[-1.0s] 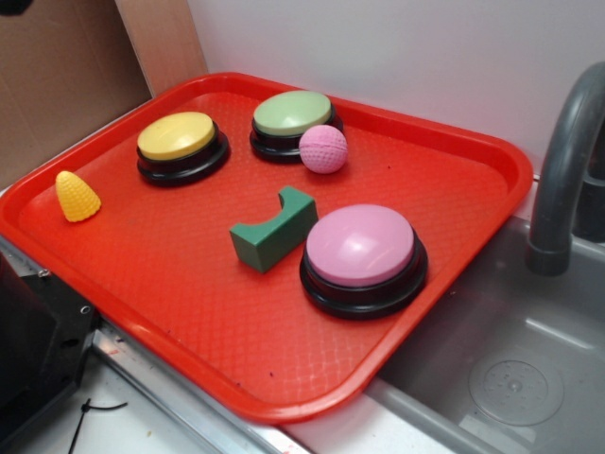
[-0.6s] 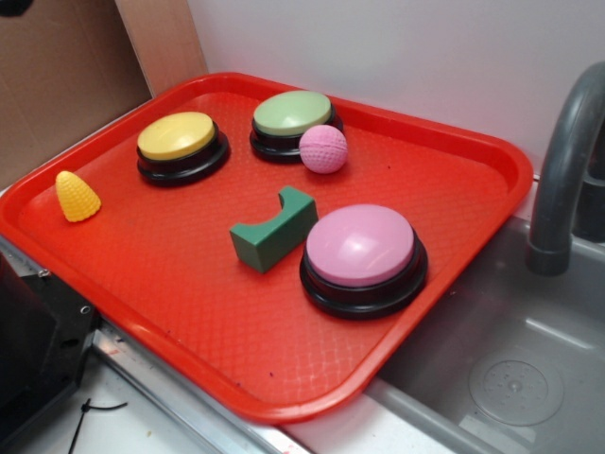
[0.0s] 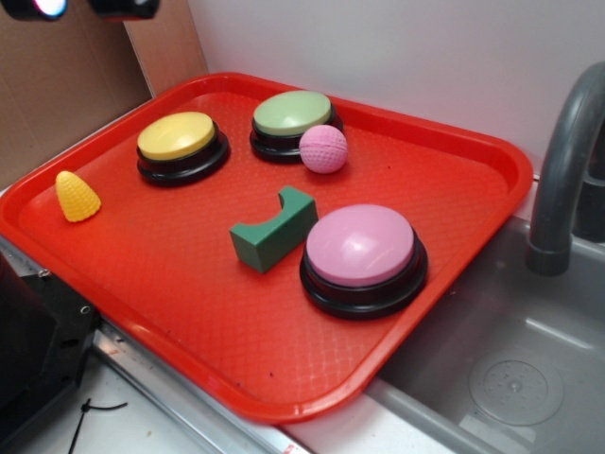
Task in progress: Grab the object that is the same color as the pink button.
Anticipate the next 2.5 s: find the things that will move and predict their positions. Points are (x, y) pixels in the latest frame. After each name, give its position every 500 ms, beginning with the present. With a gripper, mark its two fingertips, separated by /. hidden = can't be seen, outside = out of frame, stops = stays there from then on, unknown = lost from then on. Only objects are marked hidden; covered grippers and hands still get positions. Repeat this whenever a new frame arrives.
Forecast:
pink textured ball: (323, 149) (323, 149) (322, 146) (318, 137) (313, 128) (310, 121)
robot's right gripper: (60, 29)/(133, 27) (185, 73)/(265, 54) (269, 128)/(342, 109) (296, 164)/(364, 150) (300, 166)/(350, 155) (286, 120)/(328, 116)

